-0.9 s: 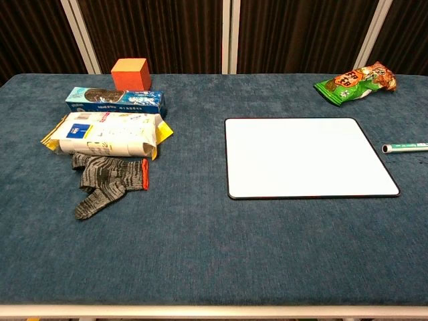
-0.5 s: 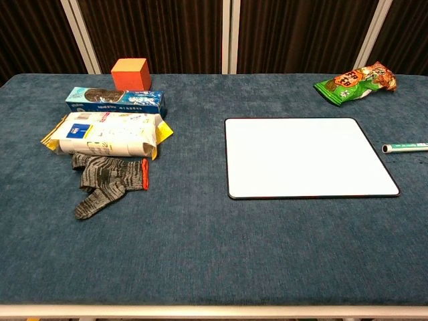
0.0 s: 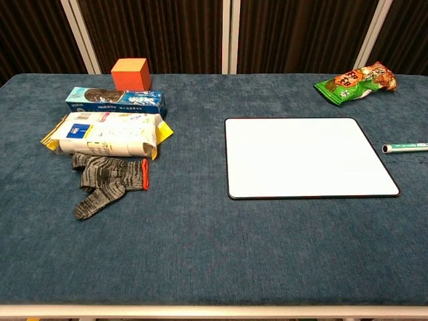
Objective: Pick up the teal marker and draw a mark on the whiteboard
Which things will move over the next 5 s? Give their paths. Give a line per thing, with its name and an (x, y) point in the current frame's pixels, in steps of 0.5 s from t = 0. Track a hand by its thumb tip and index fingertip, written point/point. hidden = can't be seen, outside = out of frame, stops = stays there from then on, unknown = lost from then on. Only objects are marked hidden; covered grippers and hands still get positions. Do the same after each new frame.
teal marker: (409, 148) (409, 148) (409, 148) (409, 148) (407, 145) (381, 132) (322, 113) (279, 107) (263, 120) (257, 124) (266, 119)
right robot hand: outside (415, 158)/(400, 136) (402, 158)/(392, 142) (400, 156)/(391, 143) (398, 153)/(390, 141) (373, 134)/(368, 122) (318, 106)/(317, 92) (277, 97)/(280, 85) (259, 111)/(261, 98) (251, 116)/(252, 103) (260, 112)/(261, 98)

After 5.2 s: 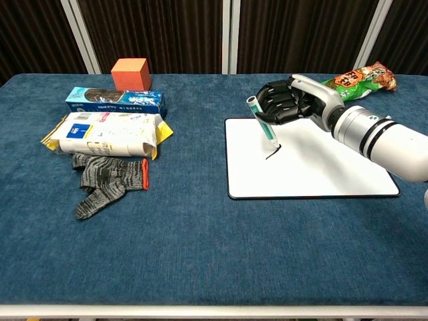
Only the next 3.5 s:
teal marker: (264, 122) (286, 138) (342, 112) (387, 123) (374, 137) (348, 140) (338, 133) (316, 120)
right robot hand: (257, 115)/(259, 101) (278, 132)/(277, 119) (334, 113)/(329, 99) (378, 132)/(368, 121) (370, 146)/(359, 136) (349, 145)/(337, 136) (354, 138)/(339, 128) outside

